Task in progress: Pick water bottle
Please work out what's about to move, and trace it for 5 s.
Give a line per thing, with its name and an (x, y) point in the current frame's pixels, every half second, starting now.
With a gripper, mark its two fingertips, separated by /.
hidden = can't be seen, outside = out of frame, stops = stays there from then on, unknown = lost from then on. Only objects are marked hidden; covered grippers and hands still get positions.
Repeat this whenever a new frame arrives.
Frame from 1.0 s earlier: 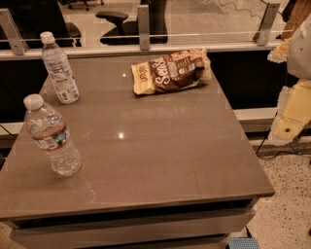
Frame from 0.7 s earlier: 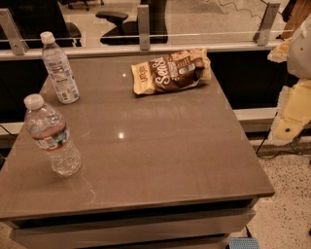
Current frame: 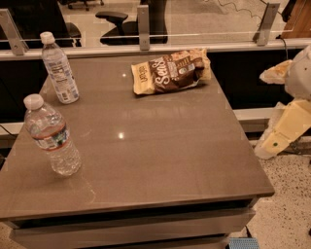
clear water bottle with red-edged label: (52, 137) (52, 137) (52, 137) (52, 137) (52, 137) (52, 137) (52, 137) (52, 137) (49, 135) (46, 131) (48, 124)
robot gripper: (259, 154)/(261, 77) (215, 171)/(220, 92) (170, 188)/(179, 107) (136, 181)/(153, 99) (135, 181)/(151, 98) (113, 182)/(135, 101) (79, 186)/(106, 108) (44, 184)/(77, 111) (14, 176)/(52, 112) (13, 160)/(40, 118) (16, 145)/(33, 120)

